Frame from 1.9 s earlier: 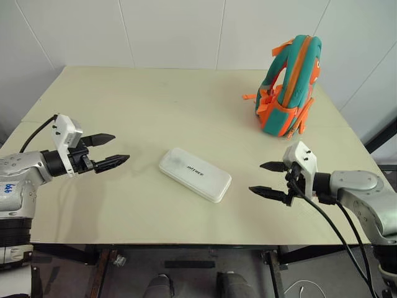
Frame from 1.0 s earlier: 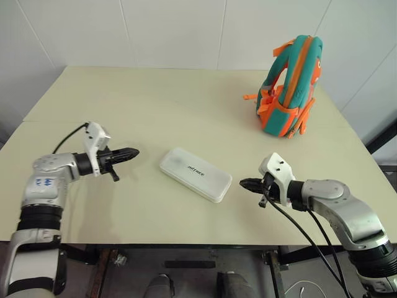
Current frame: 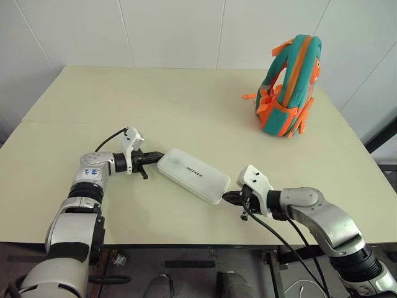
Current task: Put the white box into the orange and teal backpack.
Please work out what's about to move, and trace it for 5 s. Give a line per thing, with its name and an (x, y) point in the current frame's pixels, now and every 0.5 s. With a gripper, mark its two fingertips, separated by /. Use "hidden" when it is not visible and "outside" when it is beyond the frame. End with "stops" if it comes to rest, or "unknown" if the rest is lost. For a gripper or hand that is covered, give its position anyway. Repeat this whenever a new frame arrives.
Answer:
white box: (194, 176) (192, 178) (191, 180) (192, 181) (194, 185) (194, 192) (196, 192) (198, 190) stops
left gripper: (164, 155)/(163, 154) (161, 173)/(159, 172) (152, 177)/(151, 176) (157, 165)/(156, 164) (160, 171)/(159, 170) (156, 184)/(155, 183) (158, 184)/(156, 183) (156, 176)/(154, 175) (151, 176)/(143, 170) (149, 175)/(136, 167) (152, 174)/(141, 171)
right gripper: (222, 197)/(223, 196) (227, 194)/(227, 192) (230, 192)/(230, 190) (230, 191)/(231, 190) (231, 192)/(231, 191) (233, 195)/(233, 193) (235, 195)/(235, 194) (242, 190)/(243, 189) (246, 186)/(247, 185) (245, 193)/(252, 174) (243, 195)/(252, 172)

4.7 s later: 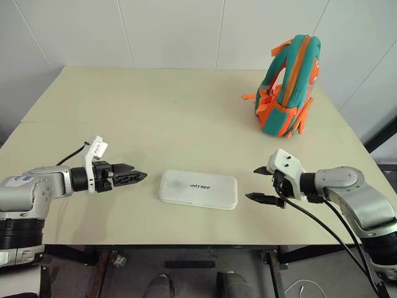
white box: (198, 189) (198, 189) (198, 189) (198, 189) (197, 188) (198, 187) (197, 185) (192, 170) (187, 156) (185, 147) (183, 145)
left gripper: (148, 174)/(135, 168) (155, 174)/(145, 173) (163, 173)/(155, 179) (170, 172)/(164, 180) (175, 173)/(168, 180) (177, 176)/(171, 179) (174, 177)/(169, 179) (167, 167)/(162, 169) (161, 156)/(156, 160) (159, 151)/(154, 155) (158, 150)/(153, 154)
right gripper: (244, 194)/(253, 171) (242, 195)/(251, 172) (240, 195)/(249, 173) (237, 197)/(245, 174) (236, 197)/(243, 174) (237, 197)/(244, 174) (240, 188)/(249, 167) (255, 155)/(272, 139) (269, 122)/(295, 112) (277, 101)/(300, 95) (276, 96)/(297, 92)

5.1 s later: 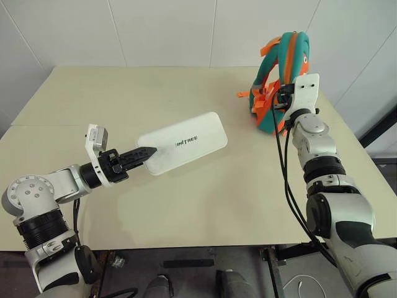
white box: (182, 143) (180, 139) (178, 134) (176, 130) (176, 130) (173, 130) (171, 129) (169, 128) (167, 128) (160, 127) (135, 109)
orange and teal backpack: (281, 85) (281, 103) (282, 121) (284, 134) (292, 130) (292, 130) (292, 130) (292, 130) (292, 130) (288, 128) (264, 124)
tan plush zipper charm: hidden hidden hidden (252, 93) (266, 88) (266, 88) (266, 88) (266, 88) (266, 88) (262, 86) (222, 94)
left gripper: (157, 149)/(152, 153) (155, 144)/(150, 148) (153, 138)/(148, 143) (151, 134)/(147, 139) (151, 134)/(147, 139) (150, 134)/(145, 139) (148, 133)/(143, 138) (145, 132)/(141, 137) (143, 133)/(139, 138) (137, 132)/(133, 137) (112, 115)/(109, 121)
right gripper: (277, 96)/(295, 92) (285, 117)/(299, 114) (294, 139)/(302, 136) (301, 156)/(311, 151) (307, 144)/(339, 130) (311, 108)/(342, 92) (236, 142)/(259, 123) (233, 148)/(258, 135) (244, 128)/(270, 120) (243, 109)/(262, 105) (215, 106)/(224, 104)

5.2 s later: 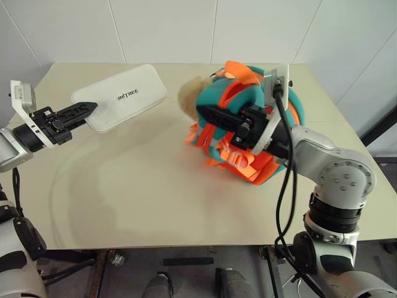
white box: (120, 98) (125, 101) (125, 106) (125, 117) (149, 130) hidden hidden hidden hidden hidden hidden
orange and teal backpack: (249, 122) (233, 148) (235, 142) (236, 141) (237, 140) (236, 138) (238, 136) (237, 136) (236, 137) (237, 137) (241, 137)
tan plush zipper charm: (196, 99) (176, 147) (185, 144) (188, 143) (186, 142) (185, 136) (189, 130) (182, 131) (178, 132) (179, 132) (183, 130)
left gripper: (98, 104)/(95, 112) (102, 107)/(99, 114) (97, 117)/(91, 119) (92, 130)/(85, 127) (118, 136)/(113, 126) (175, 133)/(170, 122) (211, 129)/(206, 117) (180, 134)/(172, 114) (171, 133)/(167, 123) (189, 130)/(188, 128) (198, 131)/(197, 129)
right gripper: (196, 108)/(201, 107) (207, 175)/(210, 171) (218, 166)/(221, 164) (220, 164)/(223, 162) (219, 163)/(222, 162) (217, 162)/(220, 160) (216, 159)/(219, 158) (214, 159)/(217, 157) stops

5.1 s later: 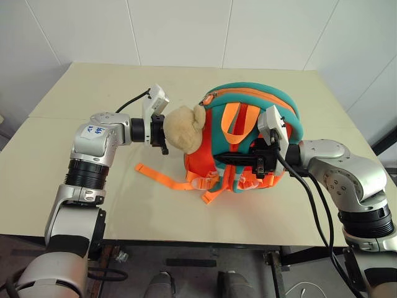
orange and teal backpack: (242, 137) (249, 136) (253, 137) (245, 135) (244, 136) (243, 136) (243, 138) (239, 140) (238, 142) (242, 142) (243, 143)
tan plush zipper charm: (184, 129) (194, 126) (195, 127) (188, 126) (187, 127) (190, 127) (182, 130) (155, 130) (163, 164) stops
left gripper: (198, 131)/(197, 129) (210, 130)/(209, 129) (199, 145)/(198, 143) (184, 136)/(182, 130) (172, 147)/(166, 128) (197, 129)/(187, 109) (184, 129)/(178, 121) (158, 128)/(153, 120) (165, 162)/(163, 155) (166, 164)/(160, 150) (163, 165)/(156, 149)
right gripper: (213, 157)/(216, 155) (213, 155)/(216, 153) (213, 154)/(216, 152) (212, 155)/(215, 153) (212, 155)/(215, 153) (212, 155)/(215, 153) (213, 158)/(216, 156) (212, 165)/(215, 163) (208, 166)/(212, 165) (217, 172)/(234, 158) (226, 176)/(249, 150)

